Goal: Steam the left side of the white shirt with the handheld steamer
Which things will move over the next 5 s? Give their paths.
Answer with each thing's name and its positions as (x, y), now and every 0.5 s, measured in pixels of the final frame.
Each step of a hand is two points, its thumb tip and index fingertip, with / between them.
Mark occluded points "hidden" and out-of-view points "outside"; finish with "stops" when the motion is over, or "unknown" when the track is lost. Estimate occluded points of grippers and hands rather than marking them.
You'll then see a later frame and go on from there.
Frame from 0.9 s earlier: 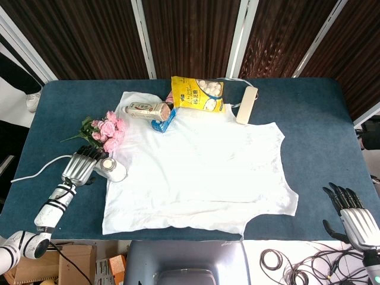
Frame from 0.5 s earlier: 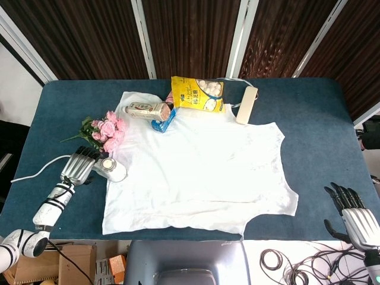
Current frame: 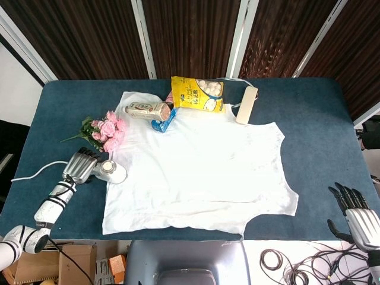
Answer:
white handheld steamer: (106, 170) (108, 175) (113, 176) (120, 176) (123, 170) (137, 164) (170, 170) (167, 167) (150, 157) (144, 156) (153, 172)
left robot hand: (93, 177)/(100, 158) (97, 178)/(103, 161) (103, 178)/(108, 162) (109, 178)/(112, 163) (112, 174)/(112, 160) (127, 170)/(125, 156) (160, 174)/(157, 161) (160, 171)/(157, 159) (144, 161)/(140, 149) (138, 159)/(133, 148) (145, 175)/(142, 163)

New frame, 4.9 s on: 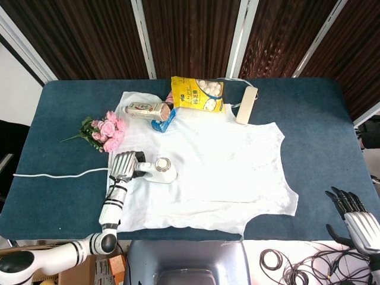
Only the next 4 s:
white handheld steamer: (154, 170) (149, 180) (131, 154) (134, 155) (131, 172) (116, 175) (98, 166) (100, 169) (101, 169)
left robot hand: (146, 173)/(142, 161) (141, 183)/(138, 170) (125, 159)/(120, 148) (128, 160)/(123, 150) (122, 176)/(118, 164) (106, 179)/(101, 167) (89, 171)/(83, 158) (93, 174)/(85, 151) (94, 174)/(81, 139)

